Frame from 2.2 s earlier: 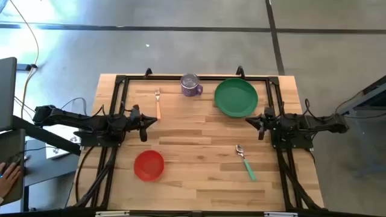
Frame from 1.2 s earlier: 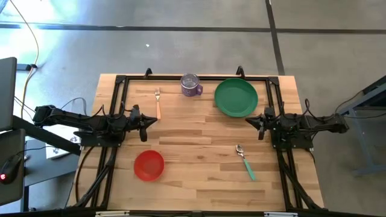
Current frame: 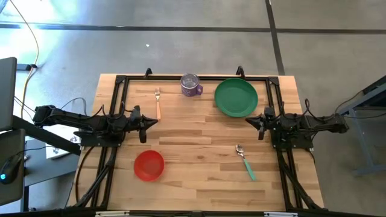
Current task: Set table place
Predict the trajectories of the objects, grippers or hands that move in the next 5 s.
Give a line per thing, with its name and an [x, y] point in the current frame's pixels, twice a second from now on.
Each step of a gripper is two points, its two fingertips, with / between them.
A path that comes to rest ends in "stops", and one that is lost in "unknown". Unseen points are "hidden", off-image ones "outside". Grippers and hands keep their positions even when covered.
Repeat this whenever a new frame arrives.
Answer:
red bowl: [149, 166] [149, 166] [149, 166] [149, 166] [149, 166] [149, 166] [149, 166] [151, 166] [164, 153] [180, 128] [183, 117]
robot's left gripper: [158, 122]/[158, 122] [158, 122]/[158, 122] [154, 123]/[154, 123] [150, 130]/[150, 130] [144, 136]/[146, 140] [143, 142]/[144, 151] [146, 147]/[147, 155] [148, 154]/[148, 154] [156, 144]/[156, 144] [172, 112]/[172, 112] [172, 107]/[172, 107]
robot's right gripper: [245, 119]/[245, 119] [245, 118]/[245, 118] [250, 106]/[250, 106] [244, 104]/[244, 104] [242, 94]/[244, 92] [240, 98]/[241, 96] [239, 98]/[241, 96] [239, 98]/[241, 96] [239, 98]/[241, 96] [224, 102]/[224, 102] [205, 105]/[207, 102]

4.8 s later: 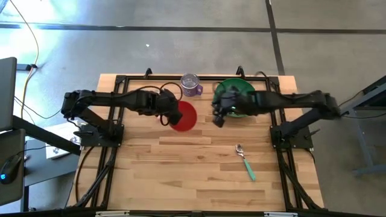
robot's right gripper: [211, 104]/[211, 103] [198, 111]/[202, 104] [193, 113]/[197, 106] [194, 110]/[197, 104] [196, 112]/[199, 106] [197, 114]/[201, 107] [208, 114]/[213, 108] [232, 101]/[239, 96] [204, 113]/[209, 109] [199, 114]/[204, 109] [196, 114]/[199, 112]

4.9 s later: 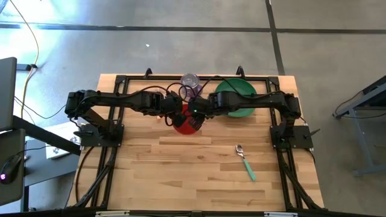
red bowl: [186, 119] [191, 119] [201, 126] [217, 109] [233, 93] [235, 97] [236, 97] [236, 96] [236, 96] [236, 96] [233, 98]
robot's left gripper: [176, 109]/[176, 109] [178, 109]/[178, 109] [171, 98]/[175, 103] [170, 102]/[173, 106] stops
robot's right gripper: [196, 116]/[199, 111] [200, 112]/[200, 112] [209, 112]/[209, 112] [238, 80]/[238, 80] [243, 88]/[243, 88] [245, 93]/[245, 93] [245, 93]/[245, 93] [244, 90]/[248, 88] [255, 79]/[256, 79] [254, 83]/[254, 83] [250, 88]/[250, 88]

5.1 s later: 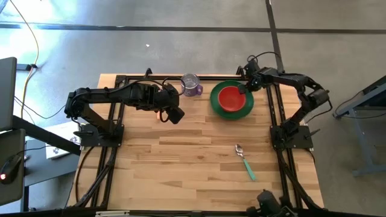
red bowl: [232, 99] [218, 104] [212, 109] [210, 110] [209, 116] [208, 125] [206, 132] [206, 135] [206, 136] [204, 137] [200, 139]
green plate: [232, 99] [220, 106] [214, 111] [212, 112] [211, 118] [210, 127] [209, 134] [208, 137] [208, 138] [206, 140] [203, 141]
robot's right gripper: [249, 90]/[249, 90] [240, 103]/[240, 103] [237, 99]/[237, 99] [229, 82]/[229, 82] [211, 88]/[211, 88] [214, 97]/[214, 97] [207, 113]/[207, 113] [222, 100]/[222, 100] [233, 115]/[233, 115] [227, 124]/[227, 124] [220, 130]/[220, 130]

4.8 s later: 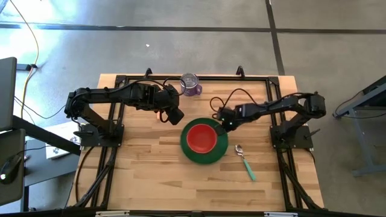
fork with orange handle: [158, 104] [158, 104] [158, 104] [158, 104] [158, 104] [158, 104] [158, 104] [158, 104] [159, 104] [157, 108] [161, 125]
robot's left gripper: [173, 103]/[176, 107] [172, 103]/[176, 107] [162, 105]/[166, 108] [157, 110]/[162, 112] [154, 104]/[159, 104] [157, 105]/[162, 106] [154, 105]/[159, 105] [155, 108]/[160, 108] [157, 108]/[159, 108] [156, 110]/[157, 110] [160, 131]/[161, 131]
robot's right gripper: [224, 129]/[224, 129] [220, 131]/[220, 131] [231, 120]/[231, 120] [239, 108]/[239, 108] stops

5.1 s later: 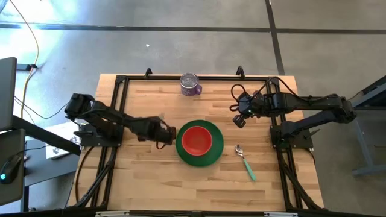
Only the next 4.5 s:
fork with orange handle: [162, 128] [164, 132] [166, 135] [168, 138] [168, 141] stops
robot's left gripper: [161, 134]/[162, 134] [167, 143]/[168, 143] [167, 143]/[169, 143] [163, 142]/[172, 143] [151, 119]/[158, 120] [153, 106]/[158, 108] [154, 105]/[159, 107] stops
robot's right gripper: [237, 109]/[237, 109] [236, 109]/[236, 109] [236, 110]/[236, 110] [236, 110]/[236, 110] [218, 120]/[218, 120] [203, 132]/[203, 132] [203, 140]/[203, 140] [209, 143]/[209, 143] [209, 141]/[209, 141] [225, 114]/[225, 114]

